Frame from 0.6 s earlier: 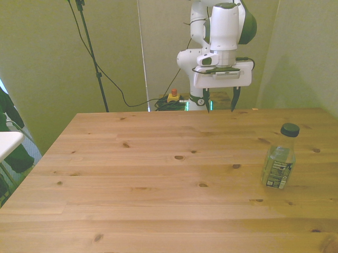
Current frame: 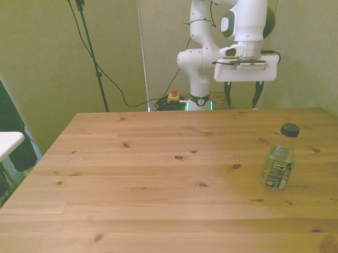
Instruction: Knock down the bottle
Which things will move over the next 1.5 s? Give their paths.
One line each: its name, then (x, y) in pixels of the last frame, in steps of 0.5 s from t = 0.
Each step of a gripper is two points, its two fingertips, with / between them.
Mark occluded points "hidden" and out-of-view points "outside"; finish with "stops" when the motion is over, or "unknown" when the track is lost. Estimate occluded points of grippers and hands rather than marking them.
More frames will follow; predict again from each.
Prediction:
robot gripper: (230, 109)/(253, 109) (246, 113)/(263, 114) (270, 124)/(278, 124) (285, 130)/(287, 130)

